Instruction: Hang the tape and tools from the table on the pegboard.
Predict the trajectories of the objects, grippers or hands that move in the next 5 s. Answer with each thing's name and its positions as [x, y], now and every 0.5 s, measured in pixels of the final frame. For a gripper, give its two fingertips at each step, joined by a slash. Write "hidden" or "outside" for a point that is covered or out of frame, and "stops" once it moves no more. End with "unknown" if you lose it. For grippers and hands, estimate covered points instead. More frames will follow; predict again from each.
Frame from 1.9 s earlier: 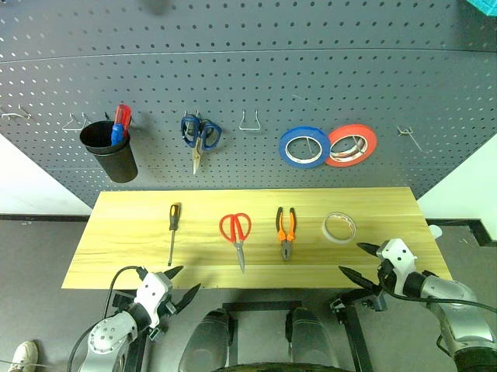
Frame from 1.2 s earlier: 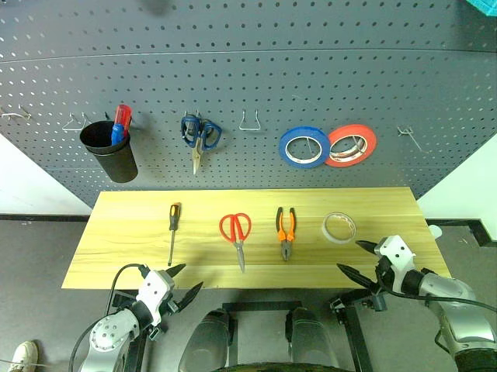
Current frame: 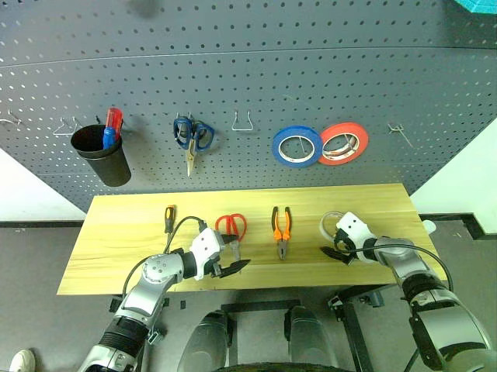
white tape roll: [335, 227] [340, 230] [374, 218] [397, 154] [388, 144] [382, 141] [374, 140] [367, 138] [365, 138] stops
orange and black pliers: [282, 232] [282, 234] [282, 234] [278, 232] [278, 232] [277, 232] [273, 231] [269, 230] [274, 228] [277, 226] [277, 224]
red-handled scissors: [233, 239] [234, 241] [234, 240] [231, 241] [231, 241] [229, 241] [227, 240] [223, 241] stops
black and orange screwdriver: [169, 233] [170, 234] [170, 235] [165, 237] [165, 237] [164, 238] [162, 239] [157, 241] [156, 242] stops
left gripper: [238, 237]/[251, 260] [240, 239]/[251, 262] [238, 236]/[250, 258] [239, 225]/[252, 247] [233, 225]/[245, 248] [217, 232]/[227, 254] [205, 233]/[213, 254] [204, 232]/[213, 253] [206, 232]/[215, 253] [207, 235]/[216, 256] [208, 237]/[217, 258]
right gripper: [334, 232]/[320, 248] [336, 237]/[328, 245] [368, 227]/[363, 232] [381, 171]/[377, 179] [355, 193]/[350, 209] [313, 218]/[303, 234] [282, 229]/[270, 239] [274, 234]/[263, 239] [278, 234]/[270, 238] [281, 231]/[274, 235] [281, 230]/[274, 234]

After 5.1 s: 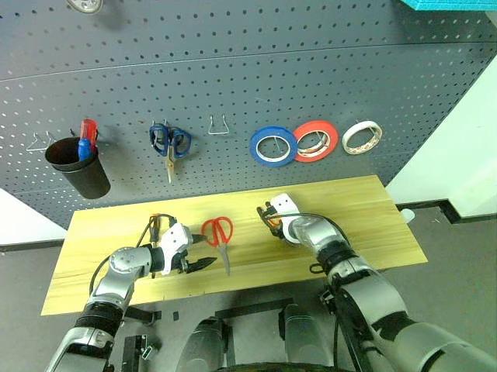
white tape roll: [362, 137] [366, 135] [371, 134] [378, 129] [378, 123] [378, 122] [381, 123] stops
orange and black pliers: [276, 224] [245, 167] [213, 110] [197, 63] [201, 72] [207, 90] [214, 89] [219, 89] stops
red-handled scissors: [220, 243] [220, 240] [220, 238] [220, 235] stops
black and orange screwdriver: [154, 243] [154, 240] [154, 237] [153, 233] [150, 231] [150, 231] [151, 230] [154, 228] stops
left gripper: [208, 237]/[217, 258] [190, 225]/[204, 244] [171, 213]/[191, 231] [161, 208]/[185, 224] [164, 207]/[187, 223] [163, 207]/[187, 223] [175, 220]/[197, 231] [208, 234]/[226, 241] [217, 236]/[235, 239] [213, 235]/[231, 237] [217, 239]/[222, 240]
right gripper: [281, 229]/[274, 233] [253, 173]/[241, 182] [225, 116]/[207, 130] [210, 69]/[191, 89] [212, 67]/[188, 89] [221, 81]/[194, 118] [246, 130]/[230, 179] [272, 210]/[271, 250] [285, 232]/[286, 274] [301, 221]/[297, 257] [298, 216]/[294, 252]

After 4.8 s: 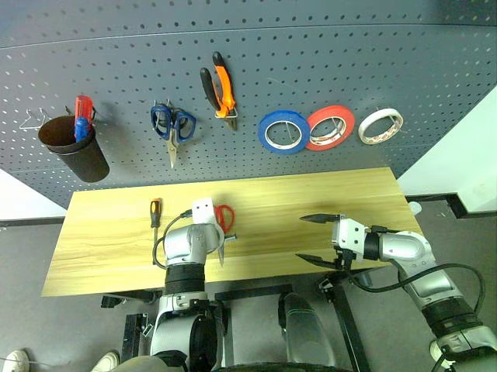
red-handled scissors: [220, 231] [220, 233] [223, 235] [223, 234] [224, 233] [224, 233] [228, 232] [233, 230] stops
left gripper: [217, 239]/[222, 239] [217, 240]/[222, 241] [213, 240]/[230, 242] [213, 239]/[231, 241] [215, 238]/[233, 240] [217, 238]/[235, 241] [224, 238]/[234, 240] [227, 236]/[232, 237] [228, 231]/[238, 235] [232, 225]/[248, 233] [225, 229]/[242, 238]

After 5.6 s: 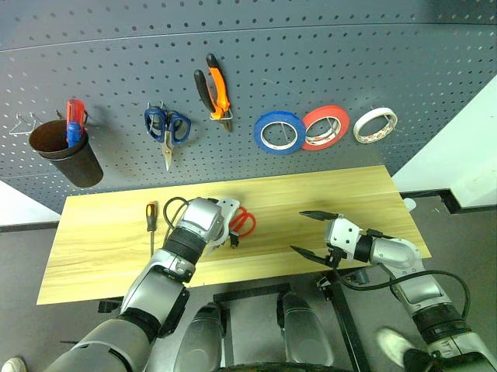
red-handled scissors: [232, 230] [232, 230] [224, 225] [215, 220] [172, 196] [123, 152] [145, 140] [161, 146] [168, 147] [165, 146] [163, 147]
left gripper: [218, 236]/[235, 246] [219, 238]/[228, 245] [214, 236]/[219, 240] [206, 232]/[210, 234] [174, 212]/[178, 216] [133, 169]/[138, 173] [149, 157]/[155, 161] [144, 189]/[159, 198] [134, 214]/[156, 222] [140, 221]/[158, 227] [151, 224]/[158, 226]
right gripper: [299, 212]/[290, 246] [298, 210]/[289, 244] [296, 206]/[287, 241] [293, 202]/[284, 237] [285, 193]/[277, 231] [275, 162]/[268, 204] [273, 151]/[265, 195] [274, 159]/[266, 200] [274, 169]/[266, 210] [275, 179]/[268, 219] [279, 193]/[273, 231]

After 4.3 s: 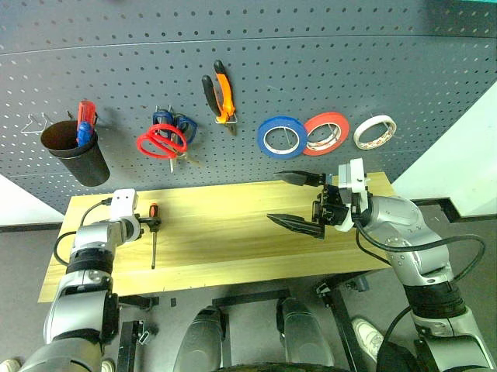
white tape roll: [375, 133] [375, 133] [376, 133] [377, 133] [374, 134] [374, 134] [374, 134] [373, 137] [367, 141] [363, 144] [366, 146]
orange and black pliers: [221, 98] [221, 98] [223, 98] [225, 99] [222, 99] [221, 99] [223, 100] [224, 104] [222, 112] [222, 117] [225, 119]
red-handled scissors: [166, 145] [164, 146] [163, 146] [165, 145] [167, 145] [163, 146] [163, 145] [168, 148] [170, 154] [171, 158] [174, 160]
black and orange screwdriver: [154, 232] [155, 232] [146, 226] [100, 184] [15, 91] [36, 101] [76, 136] [81, 139] [83, 146] [87, 152] [92, 153]
left gripper: [136, 219]/[158, 227] [147, 223]/[158, 226] [145, 216]/[150, 218] [98, 166]/[103, 170] [1, 60]/[8, 68] [8, 64]/[28, 73] [48, 125]/[80, 140] [117, 216]/[143, 235] [151, 257]/[174, 272] [152, 265]/[175, 279] [154, 265]/[177, 279]
right gripper: [273, 174]/[266, 215] [278, 187]/[271, 226] [280, 195]/[274, 233] [278, 188]/[272, 227] [270, 158]/[264, 200] [267, 140]/[261, 185] [278, 160]/[271, 202] [308, 202]/[297, 236] [339, 230]/[322, 256] [347, 234]/[327, 256] [341, 228]/[322, 250]

